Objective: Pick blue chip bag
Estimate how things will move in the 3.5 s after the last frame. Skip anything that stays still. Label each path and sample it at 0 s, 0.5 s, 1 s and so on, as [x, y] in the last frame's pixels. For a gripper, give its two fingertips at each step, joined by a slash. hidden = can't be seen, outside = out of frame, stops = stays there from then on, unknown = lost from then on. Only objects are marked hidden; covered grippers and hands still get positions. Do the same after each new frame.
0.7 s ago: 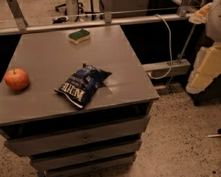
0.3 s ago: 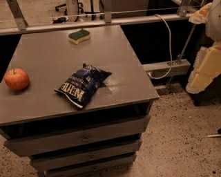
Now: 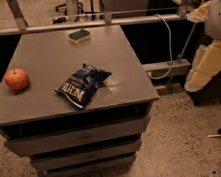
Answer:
blue chip bag: [83, 85] [83, 85] [83, 85] [83, 85] [83, 85] [83, 85] [81, 82] [81, 75]
robot gripper with yellow fingers: [188, 18]/[188, 89] [162, 27]/[160, 89] [137, 34]/[134, 90] [114, 42]/[110, 92] [100, 48]/[96, 94] [93, 53]/[89, 93] [87, 62]/[84, 85] [87, 60]/[85, 73]

